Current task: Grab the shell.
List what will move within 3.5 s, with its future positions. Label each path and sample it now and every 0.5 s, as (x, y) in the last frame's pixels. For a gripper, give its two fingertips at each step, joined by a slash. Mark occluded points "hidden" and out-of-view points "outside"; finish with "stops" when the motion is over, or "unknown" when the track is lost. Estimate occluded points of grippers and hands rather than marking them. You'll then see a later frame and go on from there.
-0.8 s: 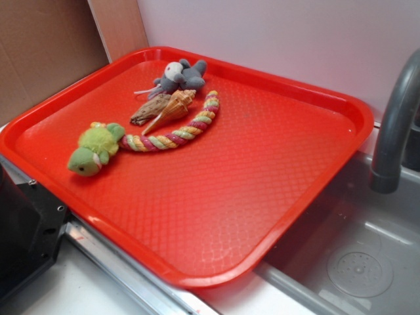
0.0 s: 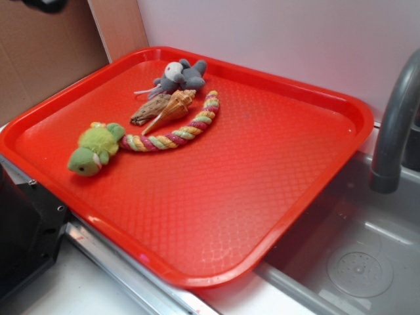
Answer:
orange spiral shell: (173, 110) (173, 110) (173, 110) (173, 110) (173, 110) (169, 105) (151, 78) (136, 56)
brown driftwood piece: (150, 110) (150, 110) (150, 110) (150, 110) (148, 111) (144, 112) (137, 113) (132, 114)
robot's right gripper: (22, 1)/(55, 9) (82, 34)/(115, 47) (129, 57)/(157, 74) (157, 94)/(178, 112) (163, 104)/(184, 124) (165, 107)/(182, 123) (160, 108)/(176, 121) (127, 40)/(150, 50)

